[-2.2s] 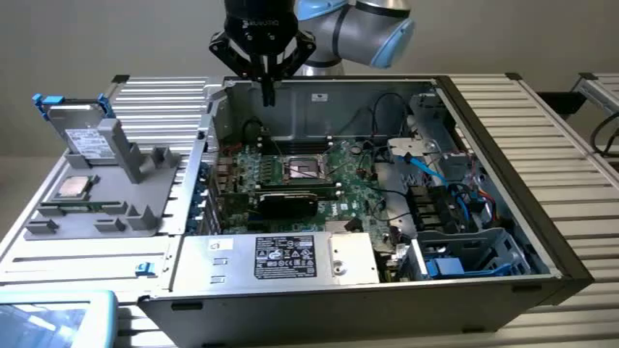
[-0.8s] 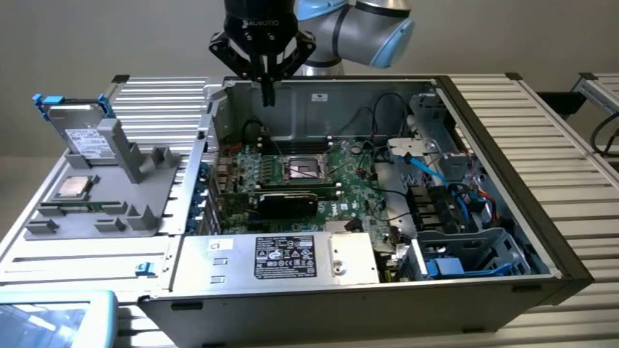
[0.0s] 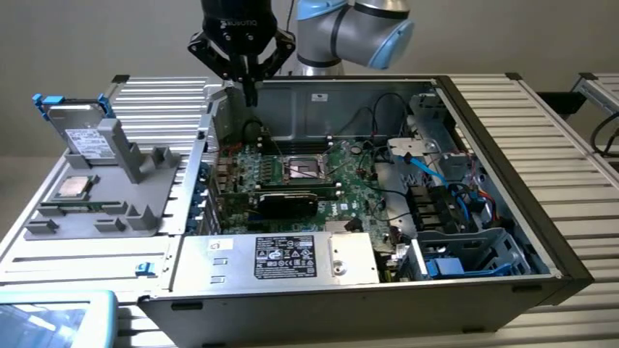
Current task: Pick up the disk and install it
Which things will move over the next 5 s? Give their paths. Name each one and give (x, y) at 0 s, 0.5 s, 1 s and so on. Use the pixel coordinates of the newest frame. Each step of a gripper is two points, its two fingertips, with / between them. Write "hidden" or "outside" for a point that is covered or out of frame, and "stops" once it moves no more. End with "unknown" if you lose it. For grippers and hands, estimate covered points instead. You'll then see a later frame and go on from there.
gripper: (255, 104)/(255, 104) (240, 105)/(240, 105) (224, 105)/(223, 105) (208, 106)/(207, 106) (191, 107)/(191, 107) (175, 107)/(175, 107) (159, 107)/(158, 107) (143, 108)/(142, 108) (127, 108)/(127, 108) (116, 106)/(115, 106) (115, 102)/(115, 102)

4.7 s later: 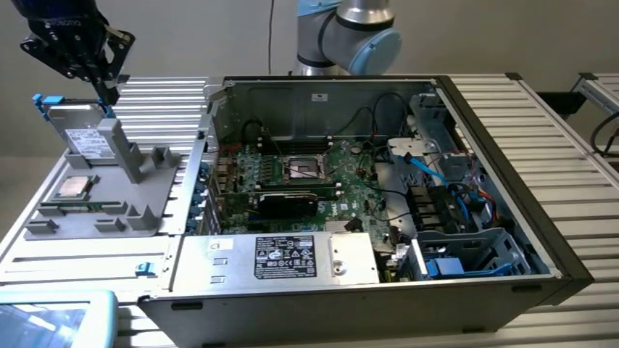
gripper: (115, 105)/(115, 105) (115, 99)/(115, 99) (105, 96)/(105, 96) (93, 94)/(92, 94) (80, 92)/(79, 92) (68, 90)/(68, 90) (61, 86)/(61, 86) (58, 82)/(58, 82) (54, 79)/(53, 79) (50, 77)/(50, 77) (46, 76)/(46, 76)

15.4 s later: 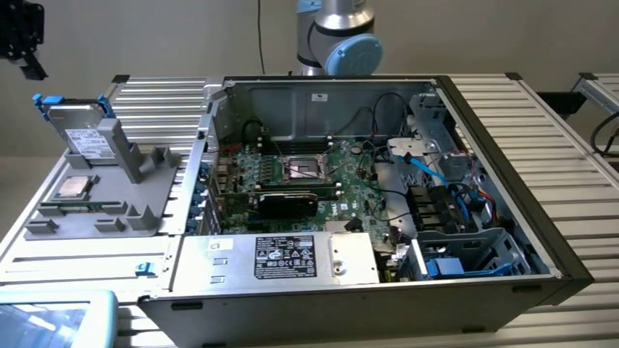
gripper: (41, 83)/(41, 84) (44, 83)/(44, 83) (47, 81)/(47, 82) (47, 81)/(47, 82) (50, 80)/(44, 84) (53, 77)/(40, 87) (55, 77)/(37, 90) (55, 79)/(39, 93) (56, 83)/(41, 97) (58, 87)/(43, 101) (60, 92)/(45, 106)

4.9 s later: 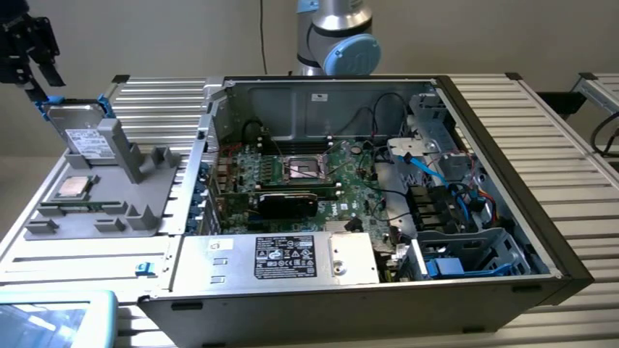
gripper: (59, 91)/(45, 105) (62, 95)/(47, 110) (65, 100)/(51, 114) (68, 104)/(54, 118) (70, 108)/(57, 123) (73, 113)/(60, 127) (75, 116)/(63, 131) stops

